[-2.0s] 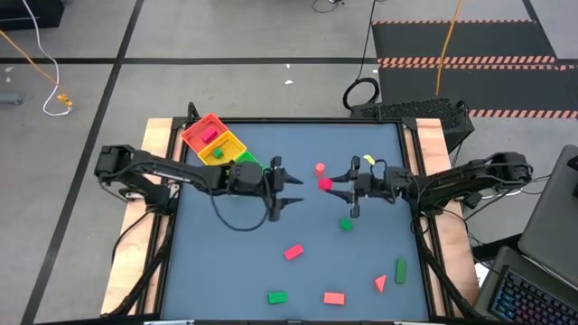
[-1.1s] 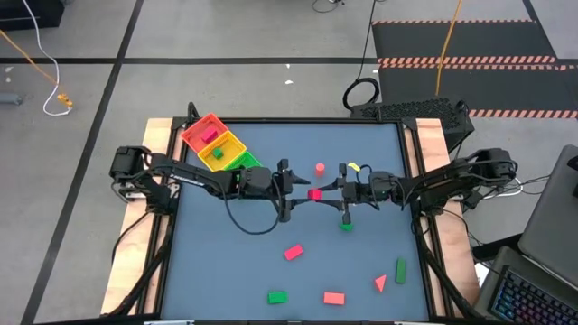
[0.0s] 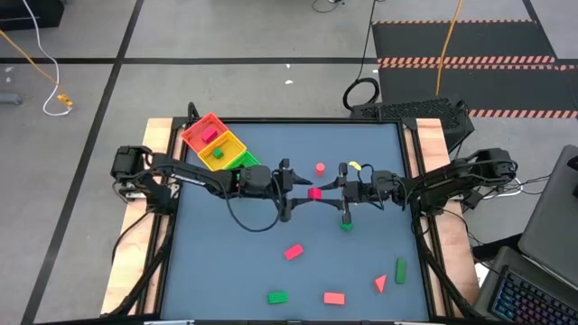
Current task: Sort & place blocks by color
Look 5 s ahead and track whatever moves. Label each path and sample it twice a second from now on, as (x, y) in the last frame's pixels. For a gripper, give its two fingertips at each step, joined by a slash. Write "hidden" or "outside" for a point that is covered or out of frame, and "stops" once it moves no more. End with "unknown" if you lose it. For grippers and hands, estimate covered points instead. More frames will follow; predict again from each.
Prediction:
magenta block: (314, 193) (314, 193) (285, 172) hidden hidden hidden hidden (216, 134) stops
robot's left gripper: (312, 184)/(313, 200) (314, 191)/(315, 199) (299, 179)/(300, 187) (235, 130)/(241, 136) (213, 123)/(221, 127) (203, 129)/(213, 134) (210, 129)/(225, 137) (266, 166)/(272, 179) (276, 215)/(280, 230) (289, 230)/(292, 245) (296, 177)/(301, 192)
robot's right gripper: (315, 198)/(315, 190) (315, 199)/(315, 189) (316, 190)/(318, 179) (317, 186)/(320, 173) (317, 185)/(320, 172) (317, 185)/(320, 172) (317, 185)/(320, 172) (318, 180)/(322, 168) (321, 169)/(328, 159) (322, 167)/(329, 158) (325, 175)/(331, 166)

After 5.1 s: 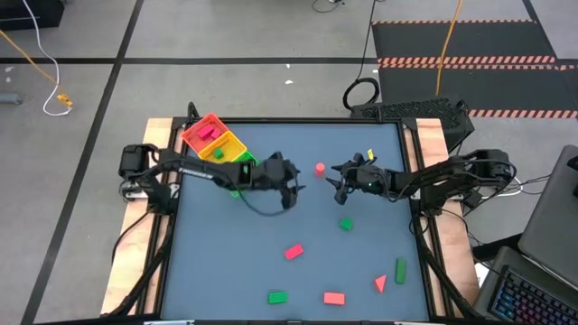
robot's left gripper: (300, 172)/(305, 187) (309, 167)/(313, 180) (318, 170)/(322, 182) (320, 164)/(325, 176) (313, 157)/(320, 168) (314, 161)/(321, 172) (316, 160)/(323, 171) (318, 165)/(322, 170) (318, 166)/(321, 171) (259, 163)/(263, 170) (236, 167)/(241, 175)

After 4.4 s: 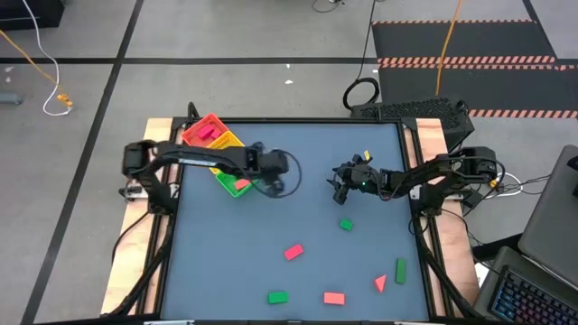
robot's left gripper: (272, 165)/(275, 171) (236, 168)/(240, 174) (238, 161)/(250, 177) (270, 160)/(279, 177) (292, 173)/(296, 193) (293, 186)/(295, 207) stops
robot's right gripper: (325, 179)/(330, 169) (325, 178)/(330, 169) (323, 177)/(329, 168) (325, 186)/(330, 176) (336, 215)/(339, 204) (344, 226)/(349, 215) (343, 231)/(348, 221) (343, 229)/(347, 220) (337, 225)/(342, 215) stops

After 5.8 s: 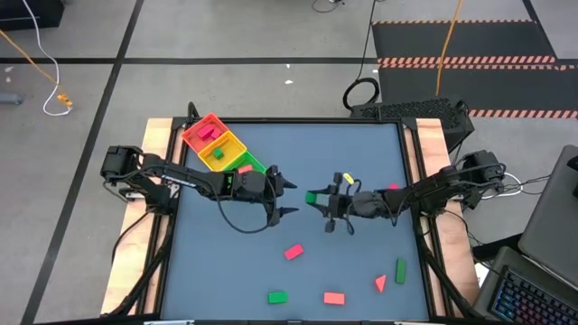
green cube: (311, 198) (311, 195) (311, 192) (312, 189) (311, 183) (301, 185) (300, 182) hidden hidden hidden hidden
robot's left gripper: (297, 188)/(298, 209) (301, 190)/(301, 211) (303, 185)/(308, 200) (304, 179)/(310, 192) (304, 179)/(309, 187) (304, 179)/(308, 188) (302, 180)/(307, 188) (302, 181)/(304, 185) (288, 168)/(290, 172) (235, 147)/(239, 150) (219, 145)/(226, 149)
robot's right gripper: (306, 199)/(307, 191) (304, 199)/(305, 191) (304, 197)/(305, 189) (307, 191)/(309, 184) (307, 186)/(309, 179) (297, 190)/(298, 182) (297, 186)/(299, 179) (296, 188)/(299, 177) (300, 183)/(304, 172) stops

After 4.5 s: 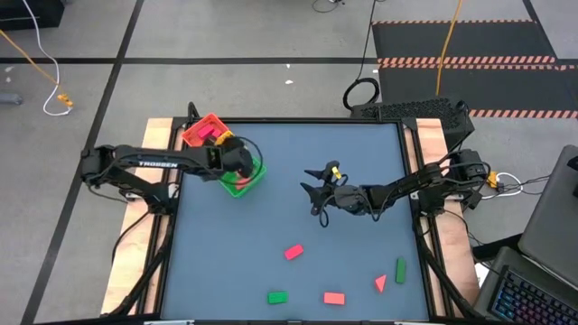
robot's left gripper: (235, 147)/(239, 150) (219, 145)/(226, 149) (226, 147)/(240, 155) (268, 172)/(274, 187) (274, 180)/(278, 197) stops
robot's right gripper: (300, 182)/(305, 171) (300, 182)/(305, 171) (300, 181)/(305, 170) (300, 198)/(303, 186) (311, 222)/(312, 210) (345, 196)/(352, 187) (384, 191)/(393, 183) (389, 200)/(398, 192) (386, 199)/(395, 191) (379, 197)/(387, 190) (380, 201)/(388, 194)

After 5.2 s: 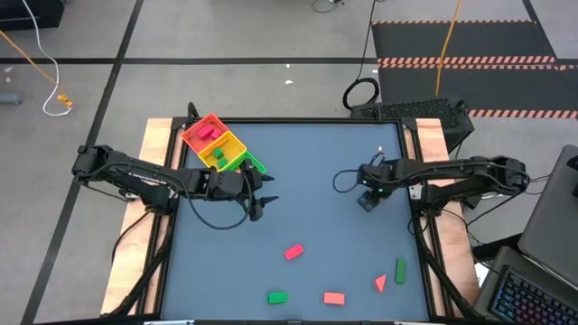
magenta block: hidden hidden (339, 201) (340, 200) (341, 198) (321, 188) (309, 181) stops
robot's left gripper: (274, 179)/(279, 197) (274, 179)/(279, 197) (274, 179)/(278, 197) (274, 179)/(278, 197) (274, 179)/(278, 197) (275, 179)/(279, 196) (284, 178)/(287, 196) (299, 177)/(303, 197) (302, 173)/(306, 193) (306, 172)/(311, 192) (308, 180)/(309, 188)
robot's right gripper: (368, 201)/(376, 194) (335, 209)/(340, 202) (328, 209)/(327, 198) (339, 203)/(338, 191) (341, 202)/(341, 193) (320, 192)/(321, 185) (309, 184)/(309, 176) stops

